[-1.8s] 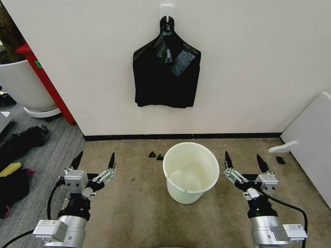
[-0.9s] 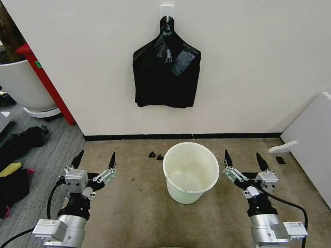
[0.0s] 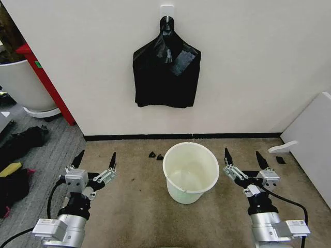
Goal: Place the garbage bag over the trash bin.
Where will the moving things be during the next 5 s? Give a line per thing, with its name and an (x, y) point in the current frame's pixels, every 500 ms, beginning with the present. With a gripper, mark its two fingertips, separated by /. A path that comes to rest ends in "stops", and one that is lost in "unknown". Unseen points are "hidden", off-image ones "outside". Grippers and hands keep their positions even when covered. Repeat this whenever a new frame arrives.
robot's left gripper: (84, 152)/(114, 154) (84, 151)/(114, 153) (84, 151)/(113, 153) (84, 151)/(113, 153) (84, 151)/(113, 153) (85, 148)/(114, 150) (86, 144)/(114, 145) (83, 145)/(112, 147) (83, 145)/(112, 147) (86, 145)/(114, 147) (86, 146)/(115, 148)
robot's right gripper: (255, 151)/(228, 150) (254, 148)/(227, 147) (252, 146)/(226, 145) (253, 145)/(227, 144) (252, 144)/(226, 143) (248, 133)/(225, 129) (219, 118)/(209, 109) (199, 89)/(197, 70) (182, 54)/(186, 26) (176, 41)/(175, 13) (172, 41)/(168, 16)

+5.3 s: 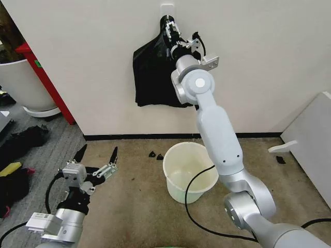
robot's right gripper: (170, 36)/(167, 18) (167, 34)/(166, 26) (168, 34)/(168, 34) (167, 43)/(167, 43) (167, 61)/(167, 61) (165, 74)/(165, 74) (164, 82)/(164, 82) (163, 94)/(163, 94) (163, 106)/(163, 106) (165, 117)/(165, 117) (166, 124)/(166, 124)

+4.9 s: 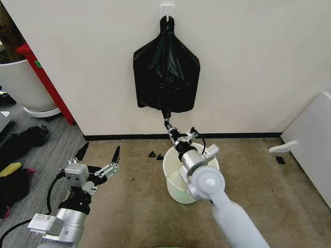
robot's left gripper: (89, 144)/(118, 148) (89, 144)/(118, 147) (90, 143)/(119, 147) (90, 142)/(119, 146) (93, 138)/(121, 143) (97, 133)/(124, 140) (101, 116)/(127, 124) (102, 90)/(128, 99) (123, 75)/(146, 85) (134, 73)/(155, 85) (139, 77)/(160, 90)
robot's right gripper: (166, 122)/(166, 122) (167, 128)/(167, 128) (167, 132)/(167, 132) (168, 132)/(168, 132) (168, 129)/(168, 129) (167, 124)/(167, 124) (164, 125)/(164, 125) (162, 118)/(162, 118) (161, 118)/(161, 118) stops

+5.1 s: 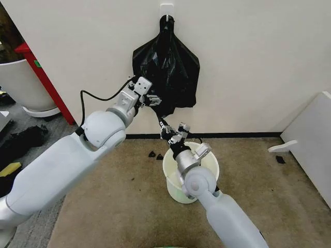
robot's left gripper: (141, 76)/(161, 90) (145, 70)/(163, 85) (128, 60)/(149, 75) (138, 63)/(160, 79) (143, 60)/(163, 76) (155, 53)/(175, 69) (154, 55)/(172, 70) (148, 56)/(166, 71) (130, 49)/(151, 64) (119, 43)/(143, 59) (134, 56)/(156, 72)
robot's right gripper: (159, 118)/(159, 118) (161, 118)/(161, 118) (162, 119)/(162, 118) (162, 119)/(162, 119) (163, 121)/(163, 121) (164, 121)/(164, 121) (167, 122)/(167, 122) (166, 122)/(166, 122) (166, 122)/(166, 122) (168, 122)/(168, 122) (165, 123)/(165, 123)

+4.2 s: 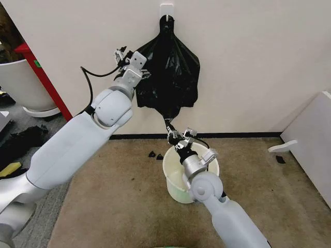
robot's left gripper: (127, 48)/(148, 63) (118, 43)/(142, 59) (145, 60)/(166, 76) (138, 56)/(158, 71) (136, 52)/(156, 66) (132, 45)/(150, 58) (137, 53)/(143, 57) (139, 52)/(140, 52) (144, 48)/(144, 48) (146, 50)/(146, 50) (151, 56)/(151, 56)
robot's right gripper: (166, 122)/(166, 122) (168, 122)/(168, 122) (165, 123)/(165, 123) (165, 125)/(165, 125) (165, 126)/(165, 126) (164, 127)/(164, 126) (167, 124)/(167, 124) (170, 124)/(170, 124) (185, 125)/(177, 124) (199, 106)/(181, 106) (199, 88)/(178, 88)

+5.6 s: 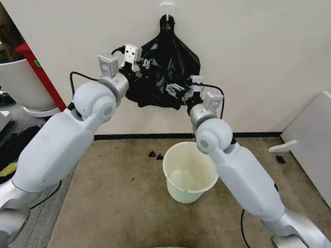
black garbage bag: (162, 71) (162, 71) (162, 71) (164, 72) (166, 74) (171, 86) (186, 98) (192, 113) (199, 129) (201, 142) (197, 153)
robot's left gripper: (152, 55)/(152, 55) (152, 53)/(152, 53) (151, 52)/(151, 52) (144, 53)/(144, 53) (140, 60)/(140, 60) (140, 71)/(140, 71) (166, 74)/(166, 74) (175, 96)/(175, 96) (183, 115)/(184, 115) (183, 127)/(183, 127) (176, 139)/(176, 139)
robot's right gripper: (191, 78)/(170, 77) (191, 77)/(174, 76) (189, 76)/(182, 75) (191, 75)/(191, 75) (194, 82)/(194, 82) (201, 88)/(201, 88) (218, 89)/(218, 89) (228, 108)/(228, 108) (227, 115)/(227, 115) (227, 123)/(227, 123) (224, 133)/(224, 133)

